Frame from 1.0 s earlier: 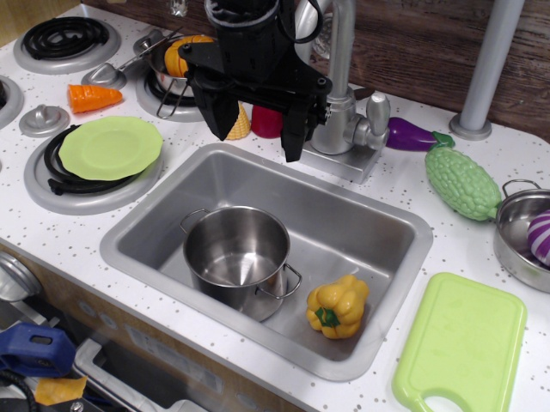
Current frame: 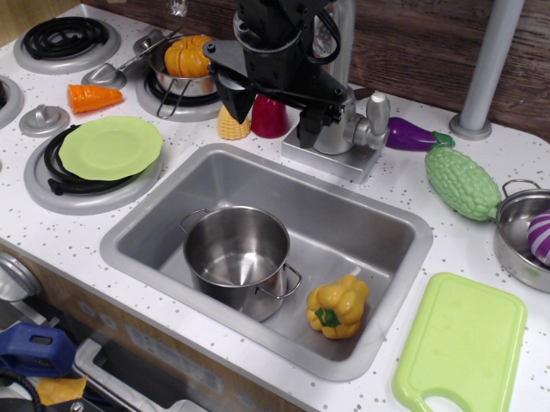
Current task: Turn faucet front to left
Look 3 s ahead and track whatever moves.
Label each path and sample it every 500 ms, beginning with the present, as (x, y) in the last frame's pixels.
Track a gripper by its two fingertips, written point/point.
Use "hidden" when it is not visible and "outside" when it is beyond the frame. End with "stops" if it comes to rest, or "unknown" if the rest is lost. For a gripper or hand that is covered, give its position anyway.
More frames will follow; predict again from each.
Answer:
gray faucet spout: (327, 36) (326, 35) (323, 33) (320, 28) (315, 23) (319, 23) (322, 23)
black robot gripper: (240, 124)/(306, 148) (250, 108)/(308, 130) (259, 91)/(307, 108) (253, 85)/(287, 97) (235, 72)/(260, 83) (235, 56)/(260, 66) (235, 46)/(260, 56)

